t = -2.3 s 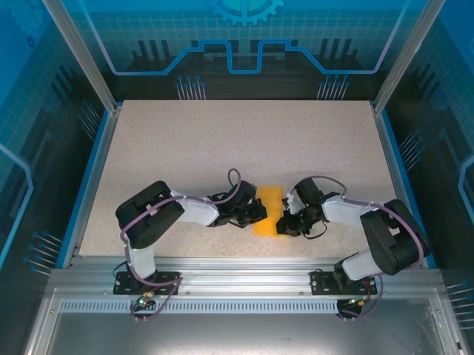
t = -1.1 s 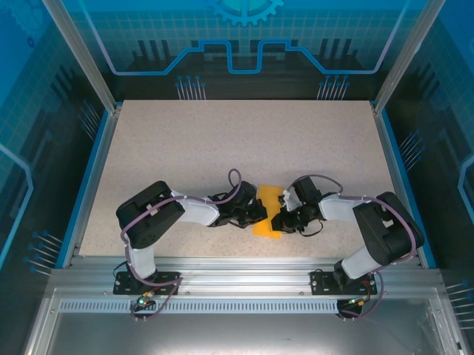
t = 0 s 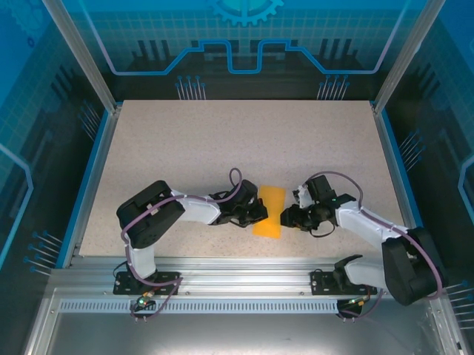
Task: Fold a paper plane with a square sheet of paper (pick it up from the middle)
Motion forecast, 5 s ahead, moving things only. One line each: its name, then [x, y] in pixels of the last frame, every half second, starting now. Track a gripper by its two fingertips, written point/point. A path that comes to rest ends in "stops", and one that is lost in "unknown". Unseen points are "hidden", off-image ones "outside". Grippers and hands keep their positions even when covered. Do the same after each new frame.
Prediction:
robot's right gripper: [281, 223]/[288, 225] [277, 220]/[284, 222] [276, 220]/[283, 222] [276, 219]/[283, 222] [275, 218]/[281, 220] [277, 211]/[285, 214] [277, 213]/[283, 215] [275, 215]/[281, 218] [275, 216]/[280, 218] [275, 218]/[278, 219] [279, 216]/[279, 216]

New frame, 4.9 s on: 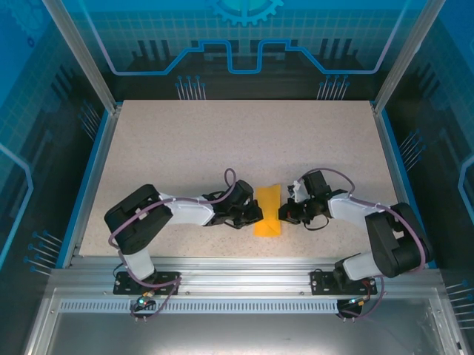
orange folded paper sheet: [267, 211] [287, 202] [304, 198] hidden [302, 197] [304, 195] [310, 194] [293, 205] [271, 209] [261, 212] [260, 212]
robot's left gripper: [260, 218]/[261, 218] [249, 206]/[252, 205] [226, 203]/[233, 201] [220, 196]/[230, 196] [217, 199]/[228, 199] [206, 201]/[218, 198] [200, 210]/[212, 206] [197, 213]/[209, 208] [193, 215]/[205, 209] [192, 216]/[205, 210] [200, 215]/[212, 209]
robot's right gripper: [277, 218]/[277, 218] [291, 204]/[291, 204] [308, 207]/[308, 207] [313, 211]/[313, 211] [312, 205]/[312, 205] [301, 196]/[301, 196] [309, 197]/[309, 197] [292, 208]/[293, 207] [262, 217]/[264, 216] [244, 223]/[254, 221] [243, 211]/[259, 209]

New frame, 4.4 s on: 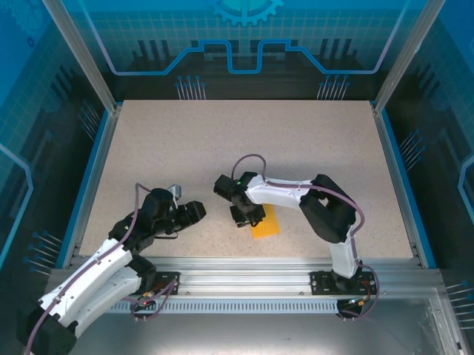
robot's left gripper: [192, 216]/[204, 210] [199, 216]/[211, 209] [227, 218]/[236, 215] [254, 223]/[257, 222] [254, 234]/[256, 233] [248, 236]/[251, 235] [249, 231]/[252, 230] [244, 231]/[246, 230] [244, 231]/[246, 231] [244, 231]/[246, 230] [244, 229]/[255, 230]
robot's right gripper: [245, 224]/[253, 221] [241, 212]/[257, 210] [275, 204]/[290, 208] [278, 217]/[290, 221] [273, 222]/[285, 224] [271, 223]/[283, 225] [268, 228]/[279, 231] [269, 229]/[278, 231] [267, 229]/[274, 231] [266, 221]/[271, 223] [269, 221]/[269, 221]

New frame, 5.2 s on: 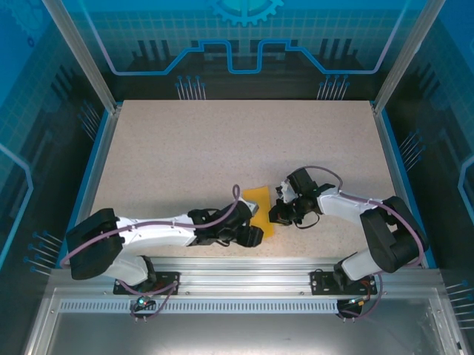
robot's left gripper: [247, 231]/[259, 236] [252, 235]/[269, 246] [253, 231]/[271, 243] [256, 230]/[266, 237] [261, 232]/[261, 232] [256, 230]/[257, 230] [256, 225]/[256, 225] [252, 220]/[253, 220] stops
robot's right gripper: [269, 221]/[269, 222] [269, 220]/[270, 220] [270, 219]/[271, 219] [270, 219]/[271, 219] [269, 218]/[271, 219] [275, 210]/[282, 211] [269, 204]/[269, 204] stops

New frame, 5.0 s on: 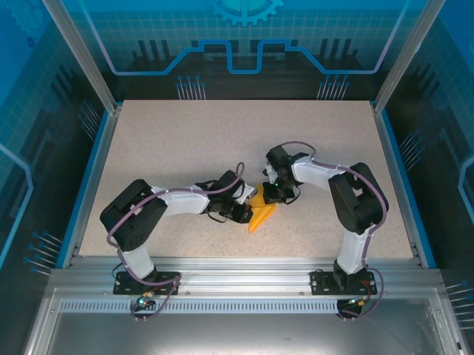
robot's left gripper: [250, 218]/[250, 219] [250, 219]/[250, 219] [251, 219]/[251, 219] [251, 219]/[251, 219] [251, 219]/[251, 219] [251, 219]/[251, 219] [251, 219]/[251, 219] [251, 218]/[251, 219] [251, 218]/[251, 219] [244, 206]/[252, 209] [258, 219]/[261, 219]
robot's right gripper: [267, 203]/[269, 203] [270, 196]/[274, 196] [260, 213]/[262, 213] [258, 215]/[259, 215] [262, 208]/[264, 209] [267, 212]/[268, 212] [267, 207]/[268, 207] [269, 209]/[270, 209] [262, 212]/[263, 212] stops

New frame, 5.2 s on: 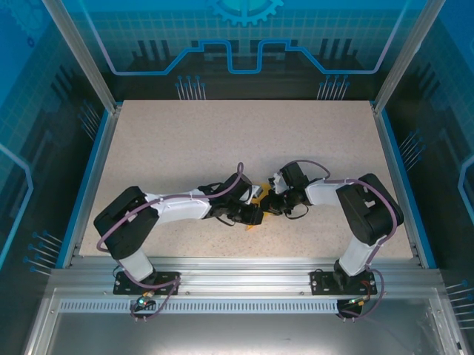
robot's left gripper: [258, 220]/[262, 221] [257, 222]/[260, 222] [255, 225]/[258, 225] [253, 228]/[256, 228] [249, 234]/[251, 234] [239, 226]/[242, 226] [250, 222]/[253, 222] stops
robot's right gripper: [260, 211]/[261, 211] [260, 211]/[261, 211] [260, 211]/[261, 211] [260, 211]/[261, 211] [260, 211]/[261, 211] [260, 211]/[261, 211] [259, 211]/[261, 211] [260, 209]/[262, 210] [256, 221]/[257, 221] [256, 223]/[257, 223] [267, 212]/[268, 212]

